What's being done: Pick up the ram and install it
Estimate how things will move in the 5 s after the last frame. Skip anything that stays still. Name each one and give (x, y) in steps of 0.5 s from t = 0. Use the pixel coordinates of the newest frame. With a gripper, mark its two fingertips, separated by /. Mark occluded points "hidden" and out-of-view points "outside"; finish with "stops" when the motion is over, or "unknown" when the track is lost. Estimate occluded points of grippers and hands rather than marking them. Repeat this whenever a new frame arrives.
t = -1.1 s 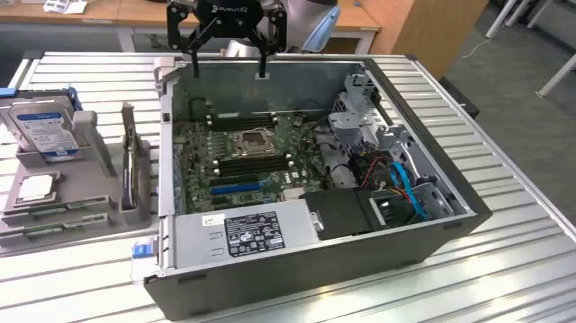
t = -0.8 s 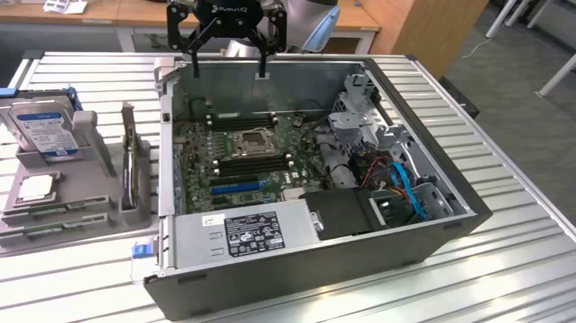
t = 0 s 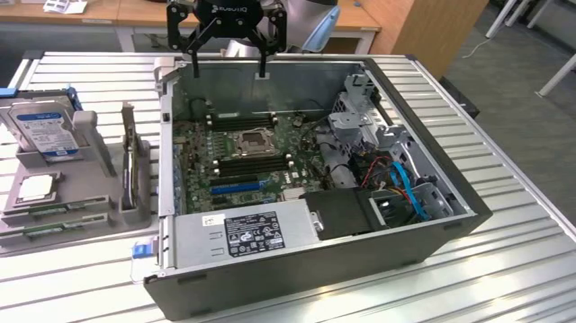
gripper: (258, 75)/(201, 75) (255, 75)/(198, 75) (247, 76)/(189, 75) (239, 76)/(180, 75) (232, 76)/(172, 75) (224, 76)/(163, 75) (213, 76)/(152, 75) (203, 76)/(140, 75) (193, 76)/(129, 75) (183, 76)/(118, 76) (172, 77)/(106, 76)

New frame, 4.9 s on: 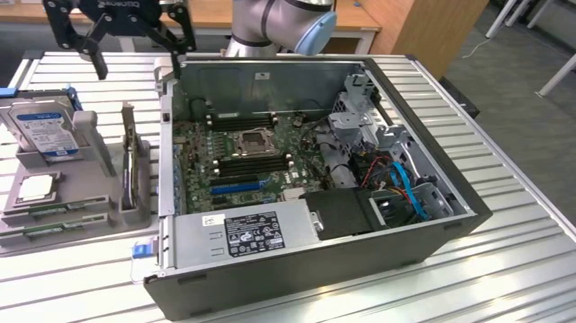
gripper: (175, 77)/(109, 76) (161, 77)/(94, 76) (146, 77)/(76, 76) (130, 77)/(59, 76) (114, 77)/(41, 76) (99, 78)/(24, 77) (90, 78)/(14, 77) (84, 78)/(7, 77) (79, 79)/(6, 78) (73, 82)/(15, 81) (66, 84)/(24, 84)

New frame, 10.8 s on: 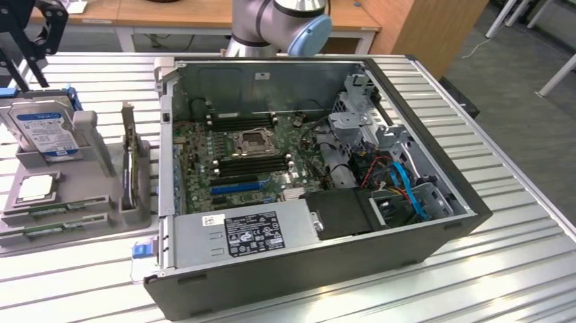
gripper: (46, 84)/(31, 87) (44, 84)/(29, 87) (43, 84)/(28, 88) (42, 84)/(27, 88) (41, 84)/(27, 89) (39, 84)/(26, 89) (38, 84)/(26, 90) (37, 84)/(26, 90) stops

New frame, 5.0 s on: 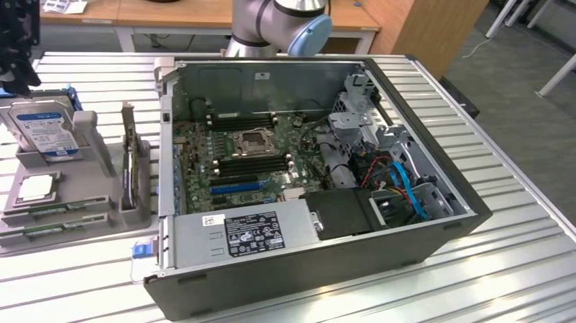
gripper: (34, 85)/(25, 92) (33, 85)/(26, 93) (32, 86)/(26, 93) (31, 86)/(26, 94) (30, 86)/(26, 94) (29, 88)/(26, 96) (25, 96)/(22, 104) (22, 103)/(17, 112) (18, 111)/(13, 120) (16, 115)/(11, 125) (17, 118)/(13, 128)

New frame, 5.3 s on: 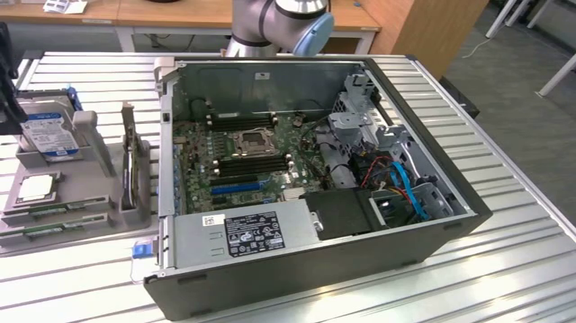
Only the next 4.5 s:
gripper: (20, 122)/(15, 131) (23, 128)/(19, 137) (27, 133)/(23, 143) (30, 139)/(26, 149) (33, 145)/(30, 154) (36, 150)/(33, 159) (39, 155)/(36, 165) (42, 161)/(39, 170) (45, 166)/(42, 175) (47, 170)/(44, 180)

